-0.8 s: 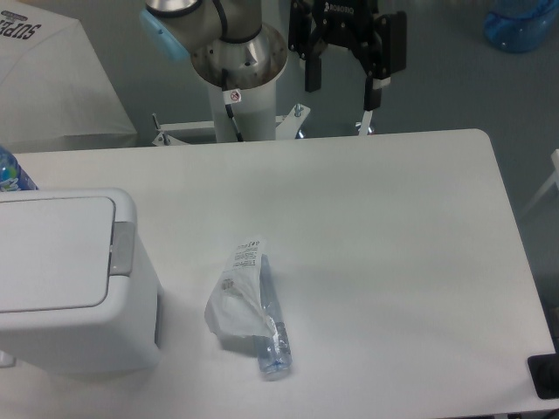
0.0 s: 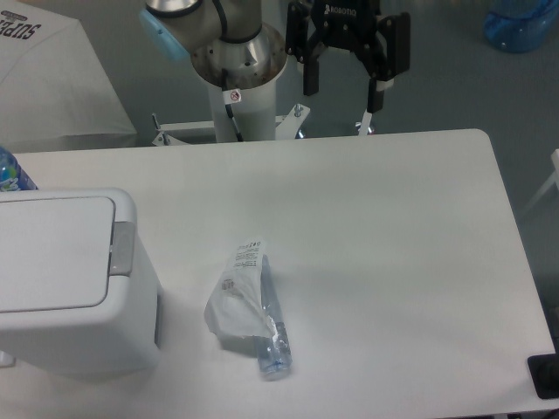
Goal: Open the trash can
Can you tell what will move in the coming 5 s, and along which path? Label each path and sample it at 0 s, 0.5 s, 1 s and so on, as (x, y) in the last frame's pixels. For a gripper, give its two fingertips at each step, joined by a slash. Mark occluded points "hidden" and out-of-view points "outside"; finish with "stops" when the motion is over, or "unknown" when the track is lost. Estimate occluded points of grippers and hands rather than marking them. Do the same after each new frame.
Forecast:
gripper: (374, 107)/(314, 92) (360, 130)/(294, 118) (307, 176)/(234, 165) (258, 196)/(183, 187) (213, 217)/(141, 204) (205, 230)/(136, 217) (202, 239)/(134, 226) (202, 247)/(133, 235) (199, 257)/(131, 245) (196, 261)/(128, 250) (196, 264)/(128, 252)

